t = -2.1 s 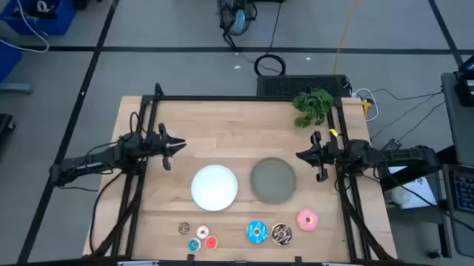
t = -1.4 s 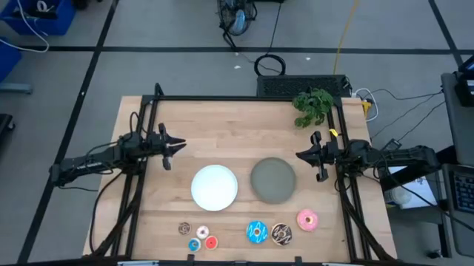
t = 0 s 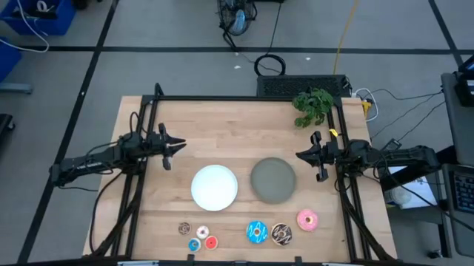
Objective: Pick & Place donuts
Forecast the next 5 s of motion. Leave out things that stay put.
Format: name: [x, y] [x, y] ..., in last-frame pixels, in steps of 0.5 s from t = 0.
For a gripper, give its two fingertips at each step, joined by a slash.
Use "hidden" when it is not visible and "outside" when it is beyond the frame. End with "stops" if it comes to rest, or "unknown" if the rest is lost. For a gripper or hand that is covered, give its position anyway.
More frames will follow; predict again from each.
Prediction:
robot's left gripper: [187, 141]/[187, 144] [187, 141]/[187, 144] [187, 141]/[187, 144] [187, 141]/[187, 144] [187, 141]/[187, 144] [183, 135]/[184, 139] [184, 134]/[185, 137] [185, 135]/[186, 139] [184, 134]/[185, 137] stops
robot's right gripper: [294, 157]/[294, 157] [294, 157]/[294, 157] [294, 157]/[294, 157] [294, 157]/[294, 157] [294, 157]/[294, 157] [294, 157]/[294, 157] [296, 150]/[296, 150] [304, 164]/[304, 164] [303, 195]/[303, 194] [308, 206]/[310, 194] [306, 217]/[307, 204]

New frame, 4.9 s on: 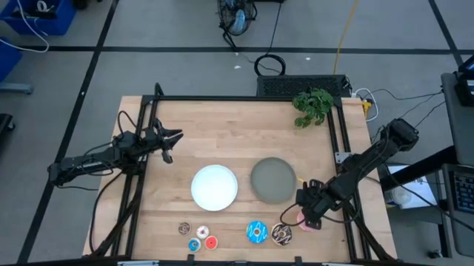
large pink donut: [307, 219] [307, 219] [307, 219] [308, 217] [304, 199] [289, 173] [277, 164] [273, 168] stops
robot's right gripper: [305, 216]/[307, 203] [307, 218]/[308, 206] [308, 220]/[309, 207] [310, 213]/[310, 213] [305, 196]/[306, 195] [291, 165]/[291, 164] [275, 161]/[275, 160] [271, 165]/[271, 165] [273, 169]/[273, 164] [271, 167]/[272, 156] [277, 167]/[278, 153]

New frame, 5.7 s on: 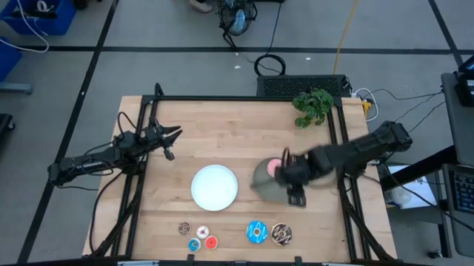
large chocolate striped donut: [281, 234] [281, 234] [281, 234] [281, 234] hidden hidden hidden hidden hidden [284, 224] [288, 206]
robot's right gripper: [289, 193]/[290, 183] [276, 216]/[276, 215] [269, 222]/[269, 222] [277, 225]/[277, 225] [278, 226]/[277, 221] [280, 231]/[280, 218] [281, 232]/[280, 219] [281, 233]/[280, 221] [282, 231]/[282, 222] [280, 224]/[280, 223] [292, 194]/[292, 193]

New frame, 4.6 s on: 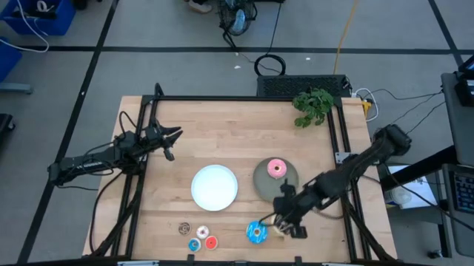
large chocolate striped donut: [284, 224] [289, 202] [289, 188] [287, 185] [286, 188] stops
robot's left gripper: [182, 127]/[183, 131] [182, 127]/[183, 130] [182, 127]/[183, 130] [182, 127]/[183, 130] [182, 127]/[183, 130] [182, 127]/[183, 130] [182, 127]/[183, 130] [182, 128]/[184, 131] [181, 126]/[182, 129] [179, 122]/[180, 125] [210, 142]/[210, 146]
robot's right gripper: [281, 219]/[280, 218] [294, 192]/[294, 192] [290, 180]/[290, 179] [289, 180]/[289, 179] [288, 187]/[290, 180] [283, 189]/[284, 176] [295, 187]/[296, 175] [288, 201]/[288, 201] [292, 184]/[292, 184] [294, 179]/[294, 179] [293, 178]/[293, 178]

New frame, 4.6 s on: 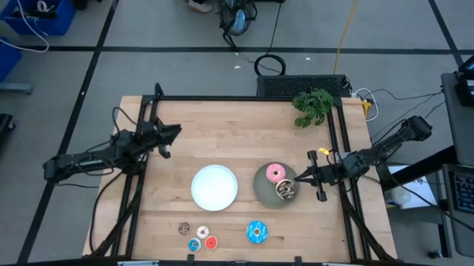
large blue donut: [256, 232] [256, 232] [256, 232] [256, 232] [256, 232] [256, 232] [257, 231] [257, 230] [252, 205] [231, 179] [243, 181]
robot's left gripper: [182, 126]/[183, 129] [218, 149]/[218, 153] [255, 186]/[255, 191] [265, 218]/[264, 223] [261, 217]/[259, 233] [261, 217]/[260, 230] [257, 219]/[257, 231] [261, 226]/[261, 227] [258, 201]/[258, 202] [230, 169]/[230, 170] [244, 175]/[244, 176]
robot's right gripper: [294, 179]/[294, 179] [294, 177]/[294, 177] [296, 163]/[296, 163] [295, 161]/[295, 161] [295, 161]/[295, 161] stops

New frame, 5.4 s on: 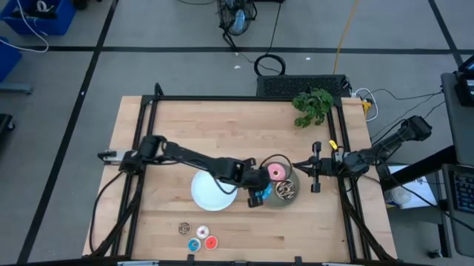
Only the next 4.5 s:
large blue donut: [261, 188] [265, 191] [268, 190] [269, 189] stops
robot's left gripper: [264, 184]/[264, 185] [267, 187]/[267, 188] [269, 180]/[270, 189] [268, 178]/[269, 189] [266, 176]/[267, 187] [268, 174]/[269, 185] [260, 174]/[260, 185] [213, 189]/[213, 189] [203, 173]/[203, 173] [199, 166]/[199, 166]

